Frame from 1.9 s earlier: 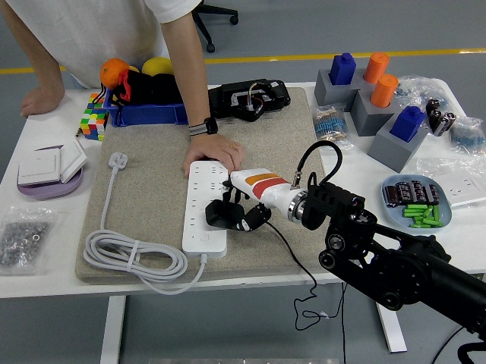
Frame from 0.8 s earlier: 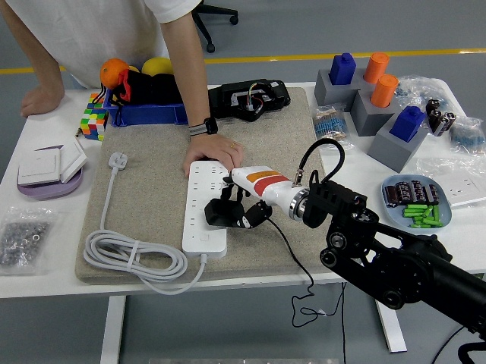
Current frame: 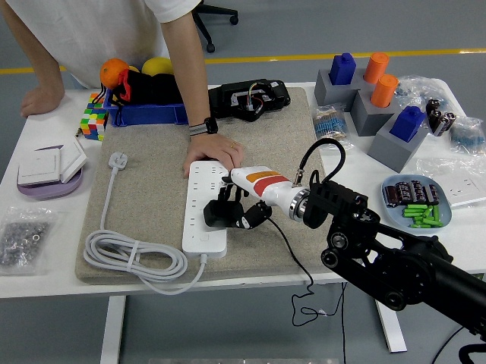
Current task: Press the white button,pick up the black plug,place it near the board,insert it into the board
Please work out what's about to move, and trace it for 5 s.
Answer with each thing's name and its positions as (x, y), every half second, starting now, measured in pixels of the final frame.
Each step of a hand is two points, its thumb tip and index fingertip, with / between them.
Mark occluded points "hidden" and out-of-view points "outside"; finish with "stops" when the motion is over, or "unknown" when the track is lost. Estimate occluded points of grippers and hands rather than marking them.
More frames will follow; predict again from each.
robot hand: (226, 224)/(220, 201) (228, 223)/(221, 200) (231, 221)/(222, 195) (229, 219)/(225, 186) (222, 220)/(222, 191) (218, 223)/(219, 202) (215, 231)/(216, 208) (208, 235)/(210, 210) (202, 235)/(203, 213) (197, 237)/(197, 216) (191, 238)/(192, 217)

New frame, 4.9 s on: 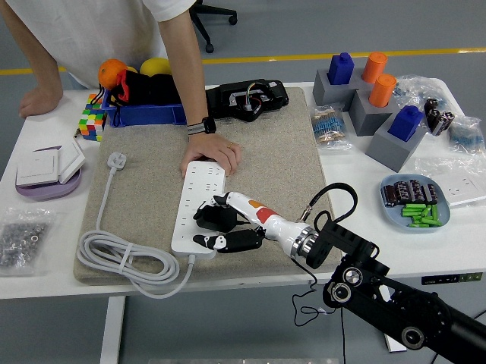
robot hand: (193, 238)/(194, 218) (185, 237)/(185, 216) (182, 238)/(183, 218) (178, 241)/(178, 219) (181, 239)/(180, 218) (184, 242)/(184, 222) (192, 221)/(193, 199) (234, 172)/(236, 149) (303, 146)/(310, 119) (368, 137)/(383, 110) (417, 127)/(438, 105)
human hand on the right: (183, 177)/(227, 175) (183, 177)/(227, 175) (183, 177)/(227, 175) (184, 177)/(229, 175) (185, 177)/(229, 175) (185, 177)/(229, 175) (182, 174)/(229, 175) (179, 116)/(215, 119) outside outside outside

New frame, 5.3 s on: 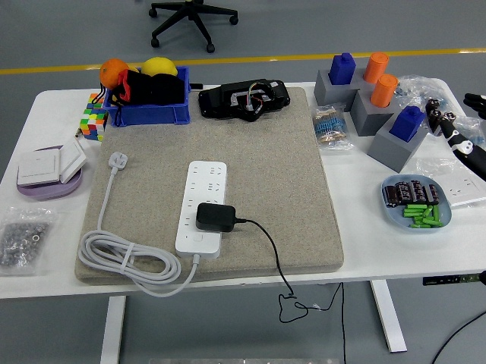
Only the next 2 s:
robot hand: (440, 121)/(464, 101) (457, 118)/(475, 105) (447, 122)/(462, 112) (453, 118)/(464, 109) (456, 117)/(468, 110)

